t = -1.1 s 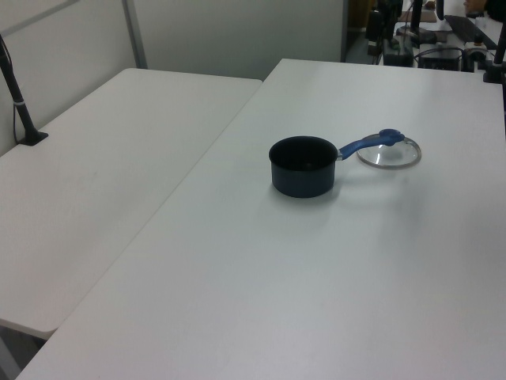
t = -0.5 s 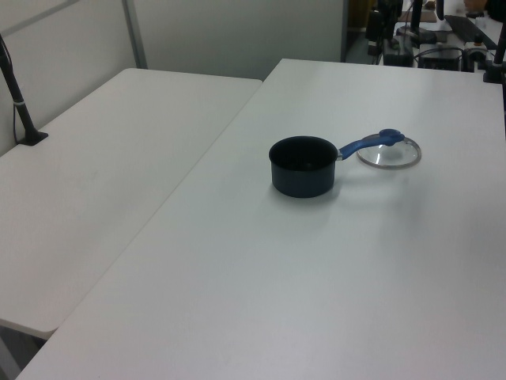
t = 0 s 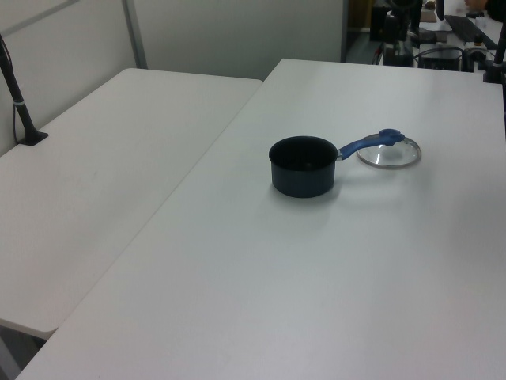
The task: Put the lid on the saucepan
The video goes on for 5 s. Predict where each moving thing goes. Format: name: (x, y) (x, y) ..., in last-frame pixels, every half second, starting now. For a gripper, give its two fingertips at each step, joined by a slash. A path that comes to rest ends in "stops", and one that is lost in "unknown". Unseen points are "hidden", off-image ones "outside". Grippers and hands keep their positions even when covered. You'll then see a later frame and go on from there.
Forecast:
glass lid with blue knob: (389, 150) (389, 150) (389, 150) (388, 145) (385, 138) (367, 105) (325, 114) (301, 149) stops
gripper: (401, 42)/(390, 58) (407, 104)/(389, 118) (400, 129)/(383, 144) (394, 134)/(381, 147) (391, 128)/(380, 139) (376, 93)/(363, 101) (335, 98)/(318, 105) (310, 139)/(289, 147) (310, 139)/(290, 147) (316, 134)/(287, 144) (332, 87)/(300, 94)

